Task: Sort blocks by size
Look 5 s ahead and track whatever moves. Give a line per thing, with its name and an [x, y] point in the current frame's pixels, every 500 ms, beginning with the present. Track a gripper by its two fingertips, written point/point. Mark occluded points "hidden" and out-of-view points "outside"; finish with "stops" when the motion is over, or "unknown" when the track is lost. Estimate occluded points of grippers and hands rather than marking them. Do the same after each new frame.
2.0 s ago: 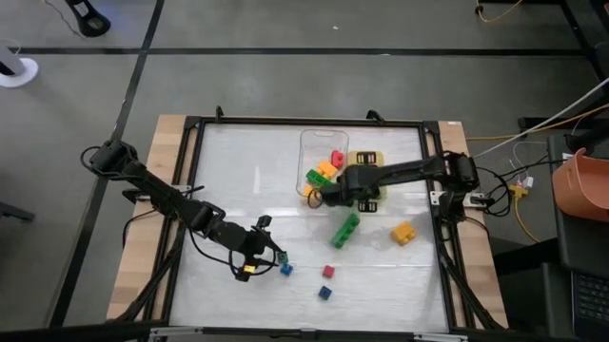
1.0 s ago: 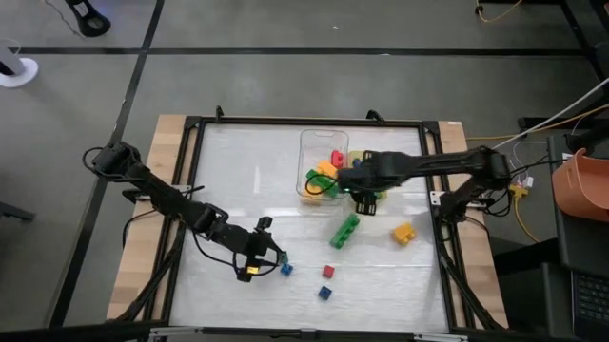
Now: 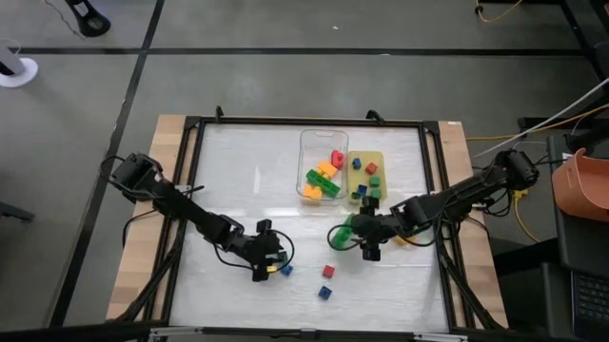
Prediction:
small green cube: [283, 257] [283, 257] [283, 257] [283, 257] [282, 257] [282, 257] [299, 238] [327, 207] [355, 176] [357, 181] [360, 186]
robot's left gripper: [284, 250]/[283, 260] [284, 251]/[284, 261] [285, 251]/[285, 261] [284, 253]/[284, 264] [283, 254]/[283, 264] [282, 254]/[282, 264] [285, 253]/[285, 257] [318, 230]/[318, 234] [355, 177]/[355, 181] [368, 166]/[370, 176] [336, 176]/[337, 186]
robot's right gripper: [352, 239]/[352, 223] [349, 246]/[348, 229] [344, 246]/[344, 229] [344, 245]/[344, 228] [344, 245]/[344, 228] [345, 245]/[344, 228] [345, 245]/[344, 228] [357, 250]/[354, 232] [369, 247]/[365, 230] [370, 249]/[366, 231] [370, 259]/[366, 241]

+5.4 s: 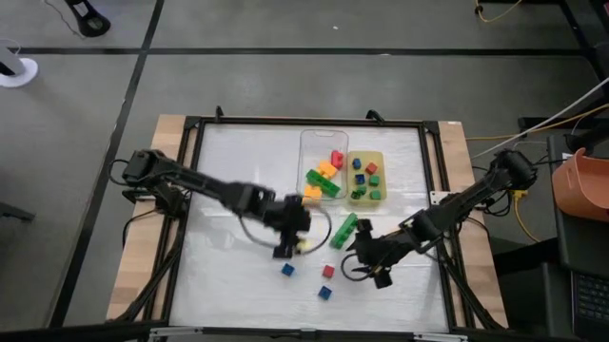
small red cube: [328, 272] [328, 272] [328, 272] [331, 269] [347, 239] [364, 203] hidden [364, 179] stops
small blue cube: [287, 270] [287, 270] [287, 270] [287, 270] [287, 270] [287, 270] [287, 270] [287, 270] hidden hidden [329, 248]
robot's left gripper: [307, 228]/[306, 238] [289, 252]/[288, 262] [285, 255]/[284, 265] [286, 255]/[285, 265] [288, 252]/[288, 262] [290, 250]/[290, 260] [291, 250]/[290, 260] [290, 257]/[288, 267] [291, 263]/[286, 275] [291, 263]/[287, 273] [327, 249]/[326, 256]
robot's right gripper: [353, 270]/[347, 252] [326, 282]/[325, 265] [325, 276]/[326, 260] [328, 271]/[329, 261] [339, 249]/[339, 240] [367, 190]/[369, 181] [369, 183]/[373, 171] [363, 207]/[365, 194] [351, 235]/[352, 221] [352, 257]/[351, 243] [366, 280]/[362, 265]

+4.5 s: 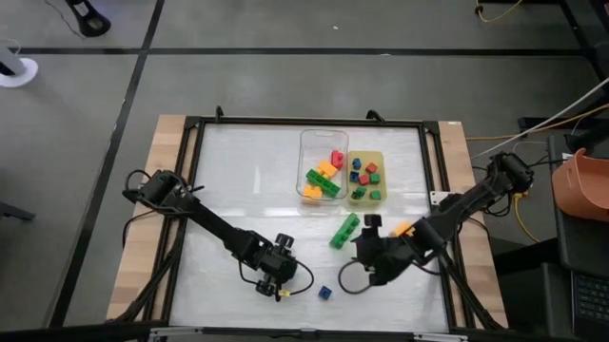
small blue cube: hidden [329, 248] [351, 195] hidden hidden [357, 182] stops
robot's left gripper: [291, 263]/[287, 273] [327, 249]/[326, 256] [359, 180]/[361, 188] [365, 165]/[368, 176] [343, 170]/[346, 185] [310, 202]/[310, 218] [295, 231]/[292, 247] [292, 236]/[290, 252] [292, 236]/[290, 253] [291, 239]/[289, 256] [290, 243]/[287, 259]
robot's right gripper: [352, 257]/[351, 243] [366, 280]/[362, 265] [367, 281]/[363, 266] [367, 281]/[363, 266] [357, 284]/[353, 269] [339, 297]/[332, 284] [331, 300]/[322, 288] [330, 301]/[321, 290] [327, 298]/[319, 287] [327, 296]/[320, 285] [324, 293]/[319, 285]

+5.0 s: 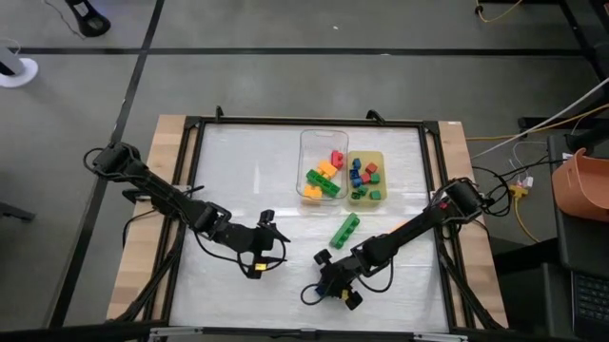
small blue cube: [323, 290] hidden hidden hidden hidden hidden [376, 171] stops
robot's left gripper: [290, 243]/[287, 259] [289, 240]/[285, 257] [271, 217]/[270, 234] [268, 211]/[267, 228] [266, 209]/[266, 226] [266, 191]/[269, 206] [273, 185]/[277, 199] stops
robot's right gripper: [324, 293]/[319, 285] [328, 253]/[324, 245] [356, 211]/[354, 203] [373, 177]/[373, 168] [378, 166]/[379, 155] [379, 176]/[380, 161] [405, 210]/[408, 196] [412, 227]/[410, 212] [407, 236]/[403, 221] [408, 235]/[405, 220] [404, 240]/[401, 228]

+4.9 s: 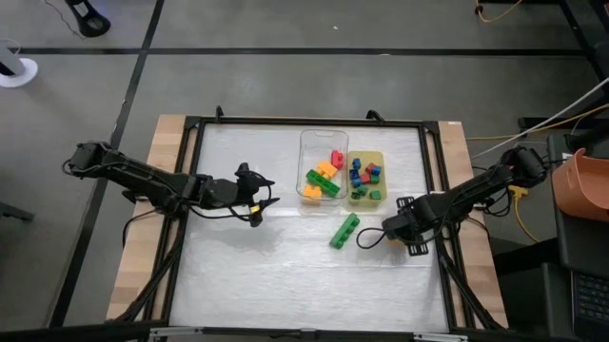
large yellow block: [400, 235] [390, 242] [361, 240] [343, 203] [329, 174] [328, 176] [315, 188] stops
robot's right gripper: [407, 238]/[404, 225] [392, 246]/[390, 235] [365, 246]/[363, 236] [334, 206]/[335, 195] [332, 180]/[335, 168] [332, 179]/[335, 167] [332, 179]/[335, 167] [339, 225]/[334, 213] [341, 236]/[336, 225] [348, 236]/[343, 225] [349, 237]/[344, 227]

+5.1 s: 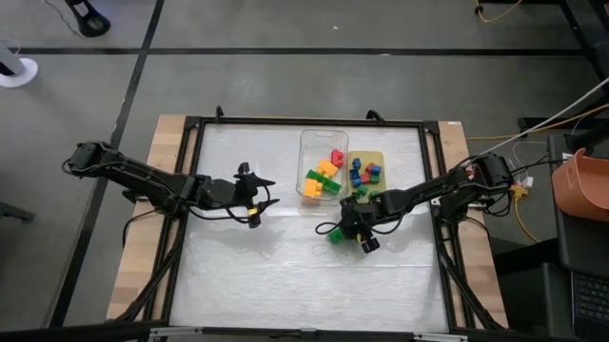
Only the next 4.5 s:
long green block: [344, 229] [332, 226] [319, 198] [322, 171] stops
robot's left gripper: [276, 184]/[279, 199] [273, 179]/[276, 195] [249, 171]/[252, 187] [235, 165]/[237, 181] [228, 165]/[231, 180] [227, 169]/[229, 184] [235, 176]/[237, 189] stops
robot's right gripper: [349, 236]/[345, 227] [335, 235]/[331, 226] [322, 197]/[319, 187] [323, 171]/[322, 156] [335, 162]/[336, 145] [369, 164]/[371, 146] [386, 173]/[389, 158] [390, 189]/[390, 174] [384, 187]/[385, 173] [381, 184]/[384, 170]

